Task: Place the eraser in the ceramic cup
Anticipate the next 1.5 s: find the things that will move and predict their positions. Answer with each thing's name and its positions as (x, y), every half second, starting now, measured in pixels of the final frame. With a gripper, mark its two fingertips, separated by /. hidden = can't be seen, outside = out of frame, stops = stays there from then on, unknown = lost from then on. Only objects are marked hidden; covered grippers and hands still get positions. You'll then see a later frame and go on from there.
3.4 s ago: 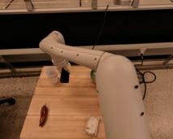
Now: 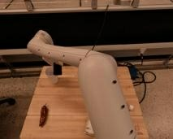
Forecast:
black eraser: (58, 68) (55, 68) (53, 68) (50, 68)
robot's right gripper: (58, 67)/(57, 67) (54, 65)/(53, 65) (55, 64)/(48, 64) (58, 63)/(41, 64)

